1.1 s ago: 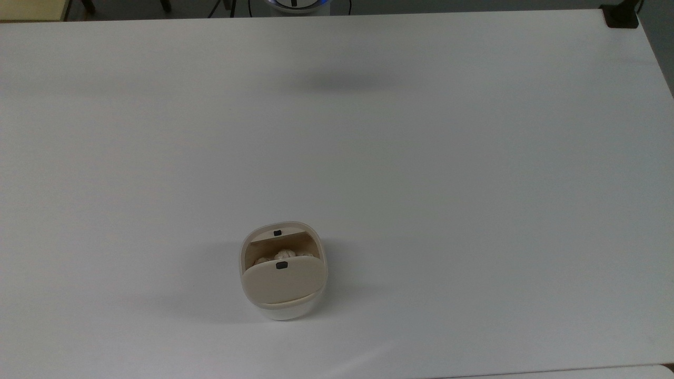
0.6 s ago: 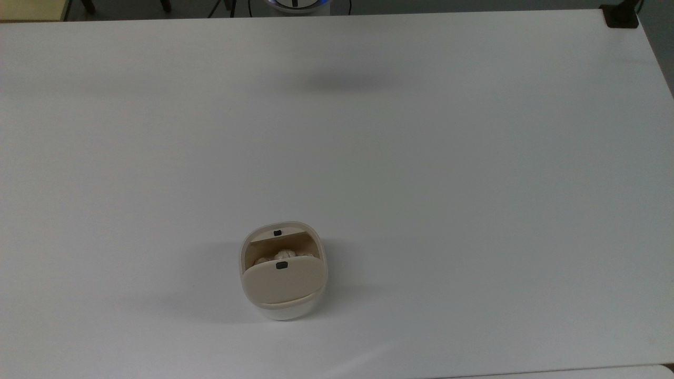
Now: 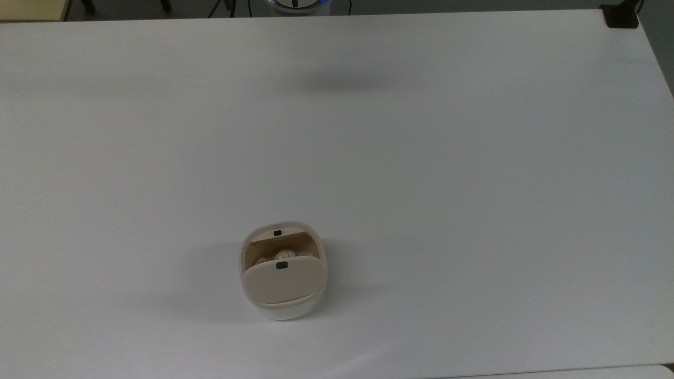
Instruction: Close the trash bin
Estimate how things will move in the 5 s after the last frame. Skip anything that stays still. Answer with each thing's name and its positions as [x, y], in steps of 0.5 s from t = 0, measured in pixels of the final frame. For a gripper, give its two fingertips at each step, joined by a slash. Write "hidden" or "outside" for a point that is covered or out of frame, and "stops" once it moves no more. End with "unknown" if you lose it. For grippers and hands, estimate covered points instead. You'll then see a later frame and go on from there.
gripper: [233, 7]/[293, 4] [229, 7]/[289, 5] [222, 28]/[282, 23] [222, 106]/[253, 109] [242, 159]/[242, 159] [250, 207]/[250, 208] [262, 242]/[262, 243] [273, 271]/[273, 271] [277, 280]/[277, 280] [272, 274]/[272, 274] [272, 259]/[272, 260]

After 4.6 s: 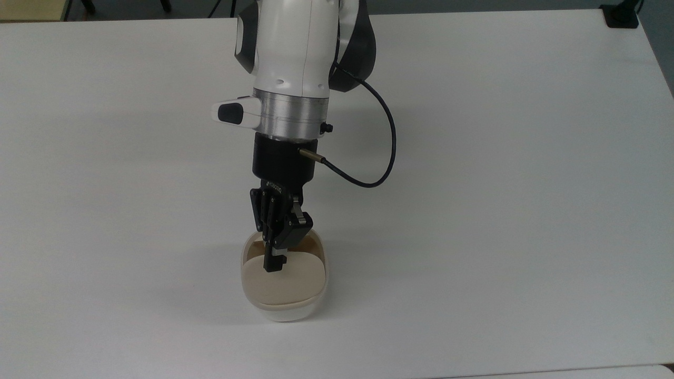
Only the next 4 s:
beige trash bin lid: [283, 278] [283, 272] [283, 267] [283, 264] stops
gripper: [272, 269]/[273, 269] [273, 258]/[274, 258] [282, 253]/[282, 253] [290, 245]/[290, 245] [286, 243]/[286, 243] [275, 236]/[276, 237] [259, 167]/[277, 184] [275, 91]/[306, 124] [283, 21]/[325, 48]

